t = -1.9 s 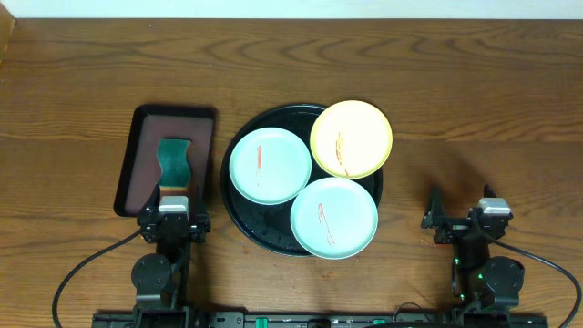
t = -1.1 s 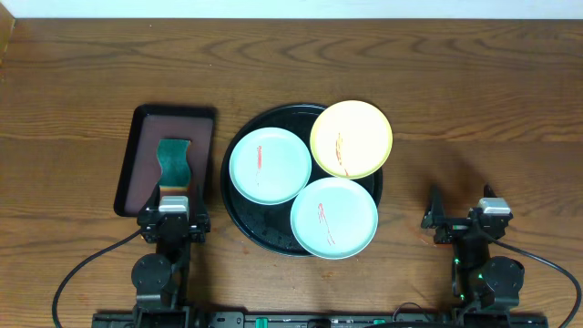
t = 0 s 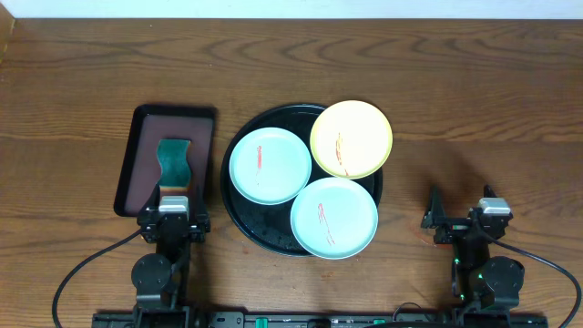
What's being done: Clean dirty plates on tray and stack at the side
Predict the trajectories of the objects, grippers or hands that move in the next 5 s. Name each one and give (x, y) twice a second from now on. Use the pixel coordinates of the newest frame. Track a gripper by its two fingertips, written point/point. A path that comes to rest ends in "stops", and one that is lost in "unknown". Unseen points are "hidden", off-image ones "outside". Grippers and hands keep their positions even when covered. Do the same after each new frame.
robot's left gripper: (160, 187)/(197, 187) (160, 187)/(197, 187) (160, 187)/(197, 187) (160, 187)/(197, 187) (160, 187)/(197, 187) (160, 187)/(197, 187) (160, 187)/(197, 187) (160, 186)/(196, 186) (160, 188)/(196, 186) (152, 160)/(188, 154) (144, 136)/(183, 129)
robot's right gripper: (433, 185)/(483, 187) (433, 185)/(483, 187) (433, 185)/(483, 187) (433, 185)/(483, 187) (433, 185)/(483, 187) (433, 185)/(483, 187) (433, 185)/(483, 187) (435, 185)/(485, 187) (443, 183)/(493, 189) (453, 175)/(505, 181) (454, 145)/(508, 154)

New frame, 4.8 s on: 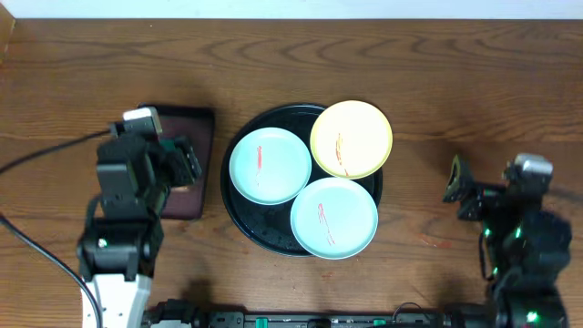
robot's left gripper: (149, 143)/(186, 136) (136, 129)/(178, 124) (170, 142)/(206, 137) (163, 133)/(198, 126) (127, 139)/(164, 128) (128, 142)/(164, 132) (129, 144)/(164, 134) (129, 143)/(163, 133) (145, 155)/(175, 149) (169, 169)/(186, 167) (168, 169)/(188, 165)
robot's right gripper: (457, 155)/(510, 164) (445, 136)/(498, 144) (439, 113)/(490, 120) (375, 113)/(399, 116) (314, 146)/(329, 148) (305, 162)/(316, 163) (304, 165)/(311, 165) (305, 163)/(305, 163) stops

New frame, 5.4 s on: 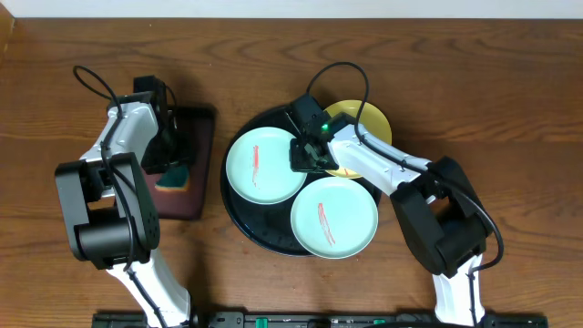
green and yellow sponge: (173, 166) (170, 167) (165, 152) (166, 152) (167, 152) (169, 151) (209, 150) (246, 158) (252, 169) (255, 166) (249, 171)
robot's left gripper: (165, 169)/(188, 164) (172, 168)/(174, 168) (165, 149)/(168, 148) (166, 150)/(168, 149) (167, 150)/(169, 149) (171, 149)/(173, 148) (215, 138)/(218, 137) (253, 159)/(255, 159) (255, 172)/(257, 172) (251, 160)/(253, 159) (260, 172)/(262, 172)

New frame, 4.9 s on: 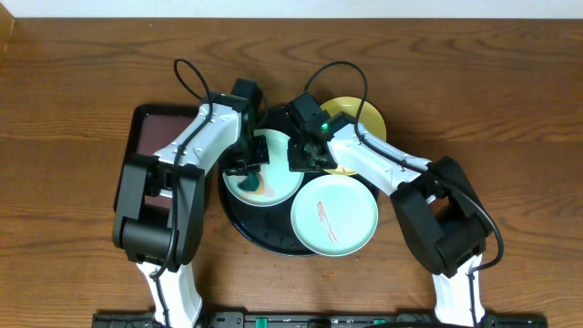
green and yellow sponge: (250, 172) (248, 165) (251, 165) (232, 162) (195, 153) (159, 145) stops
mint green plate: (263, 168) (263, 164) (263, 164) (264, 164) (265, 165) (266, 165) (279, 132) (277, 120) (275, 125) (328, 110) (409, 114)
robot's left gripper: (253, 173)/(255, 173) (254, 157)/(256, 156) (251, 172)/(253, 172) (245, 151)/(247, 151) (195, 135)/(198, 135) (153, 142)/(155, 140) stops
robot's right gripper: (302, 163)/(302, 163) (303, 164)/(303, 164) (302, 164)/(302, 164) (303, 164)/(303, 164) (300, 163)/(300, 163) (305, 151)/(305, 151) (308, 119)/(308, 119) (303, 113)/(303, 113) (295, 117)/(295, 117) (367, 91)/(367, 91) (485, 118)/(485, 118)

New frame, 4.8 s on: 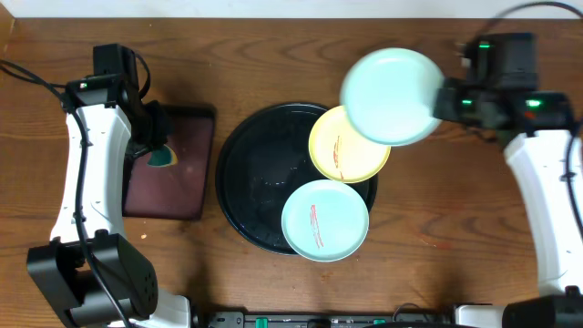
green and yellow sponge: (159, 146) (159, 146) (159, 146) (159, 143) (158, 141) (158, 139) (158, 139) (158, 139) (158, 139) (161, 139) (190, 138)
mint green plate: (394, 97) (432, 141) (428, 168) stops
yellow plate: (350, 143) (350, 143) (350, 143) (350, 143) (350, 143) (350, 143) (350, 143) (347, 122) (313, 129) (289, 146) (284, 152)
robot's left gripper: (154, 142)/(156, 141) (154, 142)/(156, 141) (154, 142)/(156, 141) (153, 138)/(156, 137) (153, 134)/(155, 133) (153, 134)/(155, 133) (153, 134)/(155, 133) (153, 135)/(155, 134) (153, 135)/(155, 134) (154, 135)/(156, 134) (192, 126)/(195, 125)
robot's right gripper: (446, 101)/(446, 101) (487, 155)/(487, 155) (468, 177)/(471, 179) (448, 157)/(460, 161) (395, 137)/(412, 137) (382, 138)/(393, 137) (386, 136)/(390, 136) (388, 135)/(388, 135) (347, 116)/(347, 116) (325, 139)/(325, 139) (318, 143)/(318, 143)

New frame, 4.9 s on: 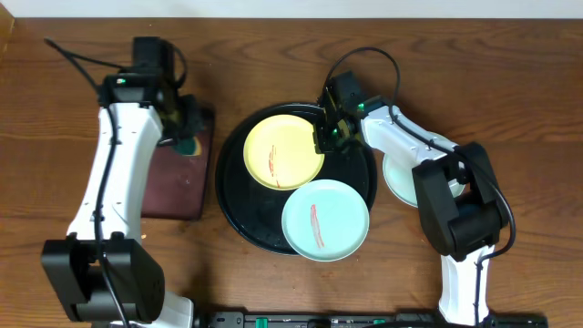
green and yellow sponge: (185, 136) (224, 150) (260, 162) (267, 151) (266, 159) (272, 152) (258, 159) (248, 158) (246, 147) (225, 133) (161, 130)
yellow plate: (284, 152) (281, 153) (278, 153) (278, 153) (278, 153) (278, 153) (275, 159) (274, 161) (274, 160) (275, 159) (296, 134)
mint green plate: (325, 220) (325, 220) (325, 220) (325, 220) (325, 220) (325, 220) (332, 214) (336, 212) stops
robot's left gripper: (185, 128)/(188, 127) (248, 140)/(250, 140) (260, 160)/(262, 159) (278, 148)/(280, 147) (257, 155)/(260, 155) (284, 149)/(286, 149) (246, 152)/(248, 152) (265, 170)/(267, 170) (258, 144)/(260, 144) (210, 128)/(213, 127) (143, 129)/(146, 128)
robot's right gripper: (319, 144)/(319, 144) (313, 143)/(313, 143) (313, 143)/(313, 143) (314, 144)/(314, 144) (313, 143)/(313, 143) (314, 144)/(314, 144) (313, 144)/(313, 144) (310, 149)/(310, 149) (311, 149)/(311, 149) (311, 150)/(311, 150) (334, 124)/(334, 124)

